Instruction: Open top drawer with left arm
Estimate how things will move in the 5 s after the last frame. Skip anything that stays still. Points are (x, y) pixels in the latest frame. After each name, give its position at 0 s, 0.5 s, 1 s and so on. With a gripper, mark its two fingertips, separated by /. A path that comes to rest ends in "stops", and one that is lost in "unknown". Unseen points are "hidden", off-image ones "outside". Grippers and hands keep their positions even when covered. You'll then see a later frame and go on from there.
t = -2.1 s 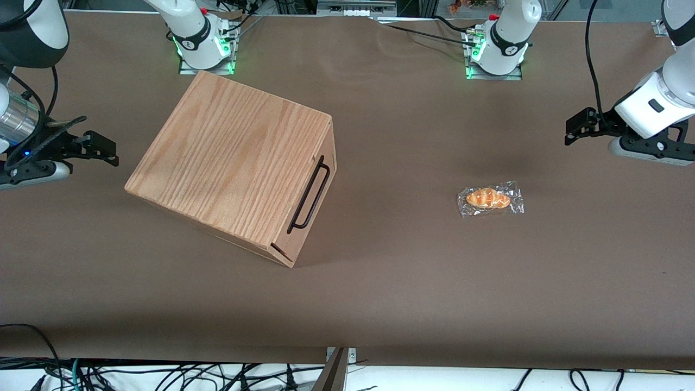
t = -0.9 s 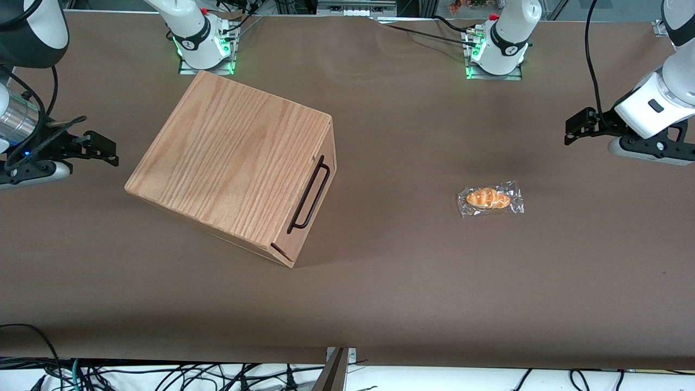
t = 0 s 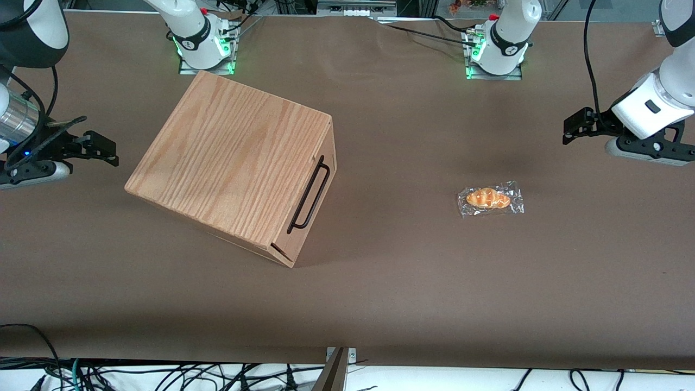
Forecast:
wooden drawer with black handle: (244, 171) (244, 171) (244, 171) (244, 171) (244, 171) (244, 171) (245, 171) (245, 171) (246, 171) (255, 175) (266, 179)
gripper: (566, 140)/(608, 147) (561, 139)/(602, 146) (493, 140)/(530, 153) (412, 172)/(445, 185) (340, 185)/(374, 189) (326, 195)/(358, 200) (319, 190)/(351, 196) (316, 192)/(348, 201) (313, 196)/(345, 206) (322, 201)/(352, 216) (334, 205)/(365, 221)

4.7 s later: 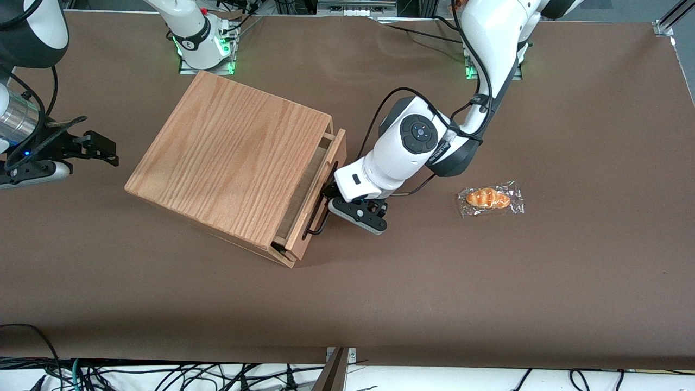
wooden drawer with black handle: (260, 176) (269, 180) (292, 189) (309, 196) (312, 196) (315, 197) (318, 198) stops
gripper: (327, 204)/(358, 220) (338, 207)/(369, 222) (365, 216)/(396, 232) (377, 221)/(408, 236) (380, 222)/(411, 237) (382, 223)/(413, 237) (384, 222)/(415, 236) (385, 221)/(416, 236) (386, 221)/(417, 235) (388, 221)/(419, 235) (393, 213)/(425, 227)

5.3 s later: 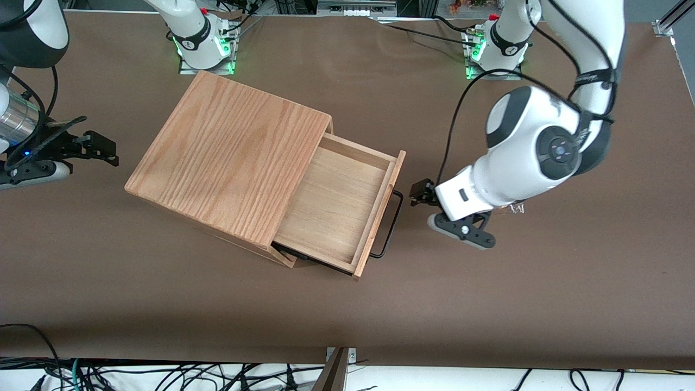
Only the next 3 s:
gripper: (415, 203)/(449, 217) (486, 196)/(526, 207) (551, 159)/(593, 164) (549, 146)/(590, 150) (554, 145)/(597, 151) (556, 145)/(600, 151) unknown

